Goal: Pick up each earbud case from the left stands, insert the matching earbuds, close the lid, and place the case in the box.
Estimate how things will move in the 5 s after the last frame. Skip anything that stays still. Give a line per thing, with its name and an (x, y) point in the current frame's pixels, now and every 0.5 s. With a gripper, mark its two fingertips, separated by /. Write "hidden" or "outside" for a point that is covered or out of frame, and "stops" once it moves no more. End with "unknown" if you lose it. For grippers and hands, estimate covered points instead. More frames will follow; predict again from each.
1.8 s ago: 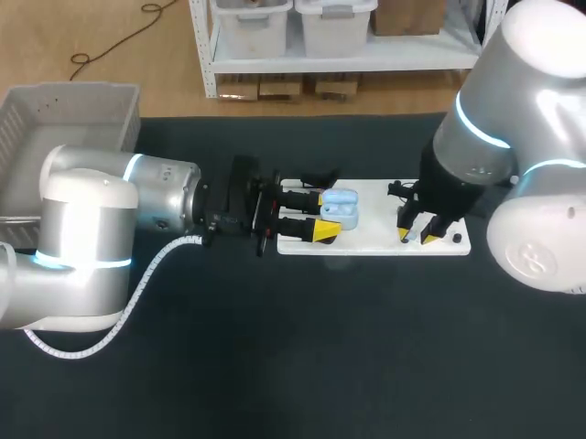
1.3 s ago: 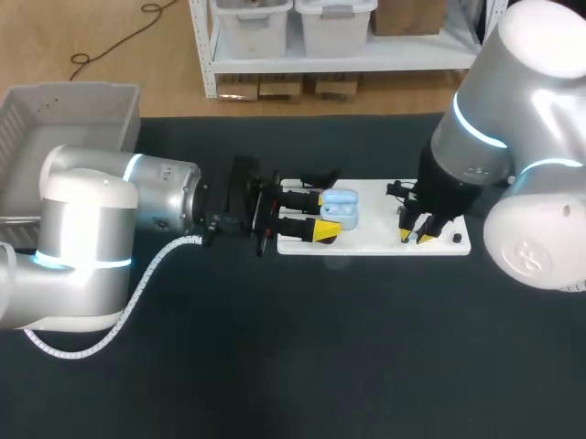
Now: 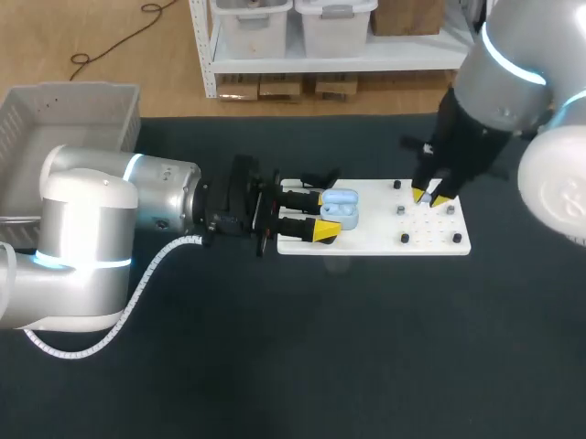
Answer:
light blue earbud: (425, 198) (408, 177) (383, 170) (376, 171) (360, 181) (343, 191) (337, 199) stops
robot's right gripper: (420, 199)/(431, 203) (404, 175)/(416, 177) (377, 176)/(389, 178) (374, 171)/(387, 172) (345, 178)/(356, 175) (336, 194)/(347, 190) (331, 202)/(341, 197) stops

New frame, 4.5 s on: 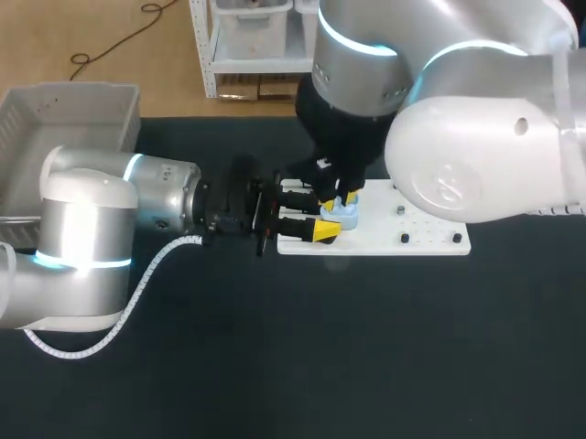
light blue earbud case: (340, 210) (340, 210) (340, 210) (340, 210) (340, 210) (340, 210) (340, 210) (340, 211) (340, 214) (332, 207) (284, 174)
robot's left gripper: (342, 213)/(340, 226) (342, 213)/(340, 226) (342, 213)/(340, 226) (342, 213)/(340, 226) (342, 213)/(341, 226) (342, 213)/(340, 226) (342, 213)/(340, 226) (342, 213)/(340, 226) (342, 213)/(340, 226) (342, 213)/(340, 226) (295, 175)/(294, 188)
robot's right gripper: (331, 206)/(341, 202) (331, 205)/(342, 201) (330, 205)/(340, 201) (330, 206)/(340, 202) (318, 211)/(345, 200) (325, 175)/(387, 163) (352, 168)/(414, 165) (349, 185)/(408, 182) (343, 194)/(404, 190) (355, 154)/(418, 152) (395, 160)/(458, 160)

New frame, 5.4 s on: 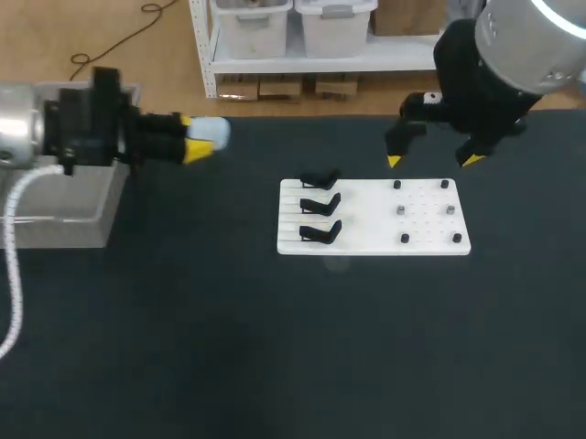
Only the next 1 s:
light blue earbud case: (209, 134) (143, 119) (77, 105)
robot's left gripper: (205, 132)/(208, 144) (80, 112)/(88, 120) (46, 108)/(55, 114)

